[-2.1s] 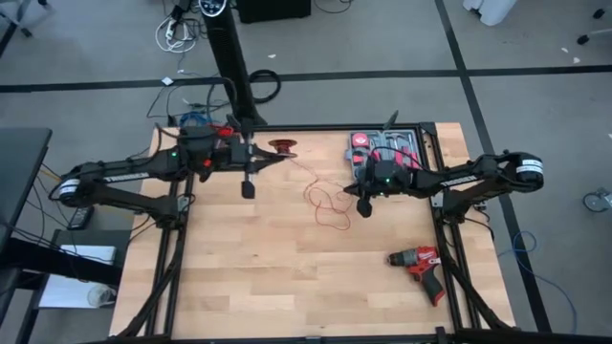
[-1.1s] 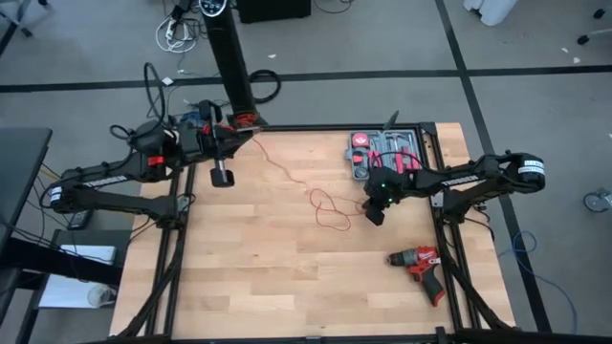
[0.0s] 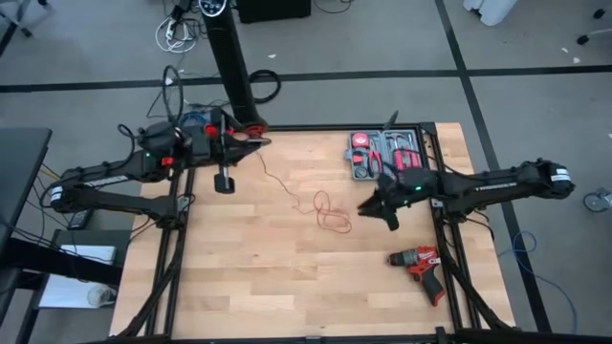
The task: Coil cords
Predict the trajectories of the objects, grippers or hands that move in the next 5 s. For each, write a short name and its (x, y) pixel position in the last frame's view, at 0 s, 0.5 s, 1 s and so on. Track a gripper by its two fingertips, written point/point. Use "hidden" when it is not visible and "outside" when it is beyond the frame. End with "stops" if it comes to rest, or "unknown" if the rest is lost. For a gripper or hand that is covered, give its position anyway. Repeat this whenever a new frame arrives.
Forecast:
red wire spool: (254, 133) (282, 148) (304, 153) (307, 151) (306, 146) (306, 147) (305, 146) (304, 146) (304, 147) (303, 148) (299, 152)
thin red wire: (315, 200) (320, 205) (324, 209) stops
robot's left gripper: (261, 145)/(261, 145) (283, 159)/(283, 159) (307, 165)/(307, 165) (309, 163)/(309, 163) (308, 157)/(308, 157) (308, 157)/(308, 157) (308, 155)/(308, 155) (308, 155)/(308, 155) (308, 153)/(308, 154) (307, 156)/(308, 156) (298, 164)/(298, 164)
robot's right gripper: (358, 213)/(358, 208) (344, 171)/(345, 163) (321, 174)/(321, 167) (312, 171)/(311, 165) (305, 184)/(303, 177) (301, 188)/(299, 181) (298, 178)/(297, 171) (297, 177)/(297, 170) (297, 175)/(297, 168) (299, 177)/(299, 177) (304, 185)/(304, 185)

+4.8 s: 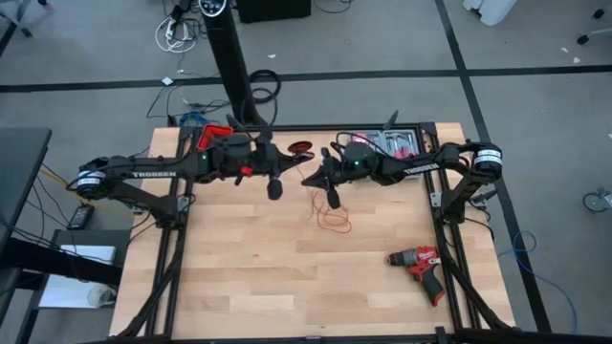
red wire spool: (300, 150) (297, 155) (295, 161) (291, 168) (287, 173) (290, 179) (301, 191) (307, 189) (313, 186) (316, 183) (318, 177)
robot's left gripper: (302, 161)/(302, 162) (297, 166)/(297, 167) (295, 172)/(295, 172) (291, 177)/(291, 177) (284, 184)/(284, 184) (288, 191)/(288, 191) (295, 203)/(295, 203) (302, 201)/(302, 201) (308, 197)/(308, 198) (310, 196)/(310, 196) (314, 187)/(314, 187)
robot's right gripper: (302, 183)/(302, 183) (306, 182)/(306, 182) (308, 179)/(308, 179) (311, 178)/(311, 178) (316, 175)/(316, 175) (316, 178)/(316, 178) (312, 174)/(312, 174) stops

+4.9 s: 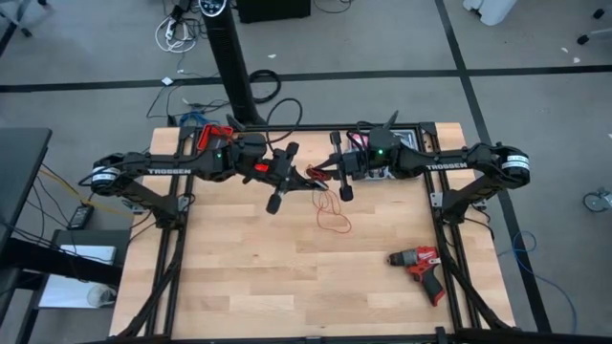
red wire spool: (318, 178) (318, 174) (319, 161) (319, 161) (318, 154) (316, 148) (316, 144) (316, 139) (315, 136) stops
robot's left gripper: (314, 188)/(314, 188) (316, 183)/(316, 183) (318, 170)/(318, 171) (318, 169)/(318, 169) (317, 161)/(317, 161) (316, 158)/(316, 158) (316, 153)/(316, 153) (317, 148)/(317, 149) stops
robot's right gripper: (309, 172)/(309, 172) (309, 172)/(309, 172) (314, 184)/(314, 181) (318, 176)/(318, 172) (318, 177)/(317, 170) (316, 177)/(316, 169) (315, 176)/(316, 169) (317, 167)/(318, 163) (324, 179)/(324, 179) (346, 195)/(346, 195) (369, 209)/(369, 209)

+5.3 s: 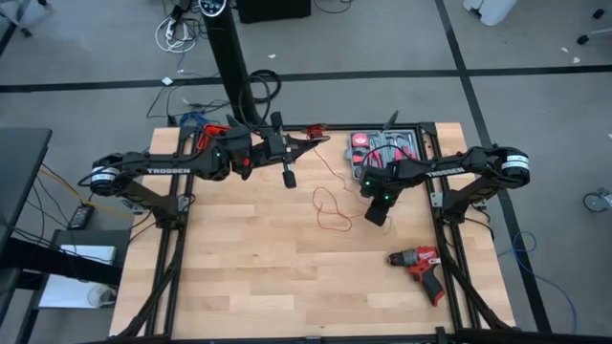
red wire spool: (315, 132) (315, 133) (315, 134) (315, 136) (315, 138) (316, 138) (316, 138) (314, 141) (312, 144) (305, 153) (304, 162)
robot's left gripper: (317, 143)/(317, 143) (317, 144)/(317, 144) (317, 145)/(317, 146) (317, 147)/(317, 147) (318, 149)/(318, 150) (318, 149)/(318, 149) (318, 148)/(318, 148) (318, 148)/(318, 148) (313, 155)/(313, 155) (304, 164)/(304, 164) (297, 167)/(297, 167)
robot's right gripper: (375, 213)/(375, 212) (366, 204)/(367, 200) (331, 186)/(331, 181) (323, 177)/(324, 172) (318, 175)/(318, 170) (317, 177)/(318, 172) (317, 174)/(317, 171) (318, 174)/(318, 174) (333, 168)/(333, 168) stops

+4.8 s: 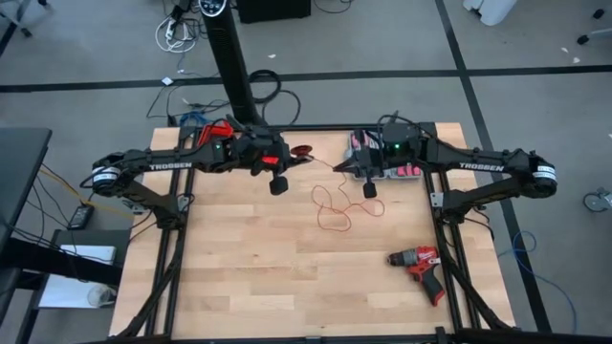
red wire spool: (301, 153) (307, 175) (310, 184) (308, 201) (310, 207) (314, 205) (318, 197) (322, 187) (325, 181) (327, 176) (327, 175)
robot's left gripper: (300, 163)/(300, 163) (303, 183)/(303, 183) (305, 194)/(305, 194) (302, 214)/(302, 214) (303, 219)/(303, 219) (308, 214)/(308, 214) (310, 211)/(310, 211) (318, 196)/(318, 196) (322, 184)/(322, 184) stops
robot's right gripper: (334, 170)/(334, 170) (319, 174)/(319, 174) (323, 182)/(323, 182) (313, 182)/(313, 182) (306, 175)/(306, 175) (306, 184)/(306, 184) (306, 183)/(306, 182) (311, 167)/(310, 162) (310, 167)/(309, 162) (311, 166)/(311, 165) (311, 168)/(311, 168)

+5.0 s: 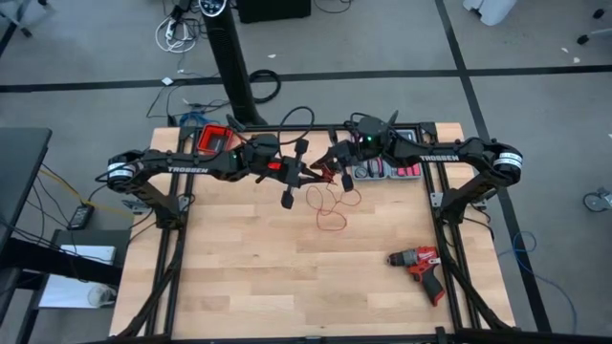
red wire spool: (327, 175) (327, 172) (328, 169) (328, 166) (328, 163) (328, 160) (327, 159) (325, 164) stops
robot's left gripper: (325, 181)/(325, 181) (328, 175)/(328, 175) (328, 171)/(328, 171) (328, 171)/(328, 171) (328, 168)/(328, 168) (328, 166)/(328, 166) (327, 166)/(327, 166) (323, 171)/(323, 171) stops
robot's right gripper: (311, 168)/(311, 168) (311, 170)/(311, 170) (311, 172)/(311, 172) (311, 173)/(311, 173) (313, 171)/(313, 170) (323, 174)/(322, 171) (337, 177)/(337, 173) (342, 172)/(342, 168) (352, 184)/(352, 180) (347, 183)/(347, 173) (339, 185)/(337, 174)

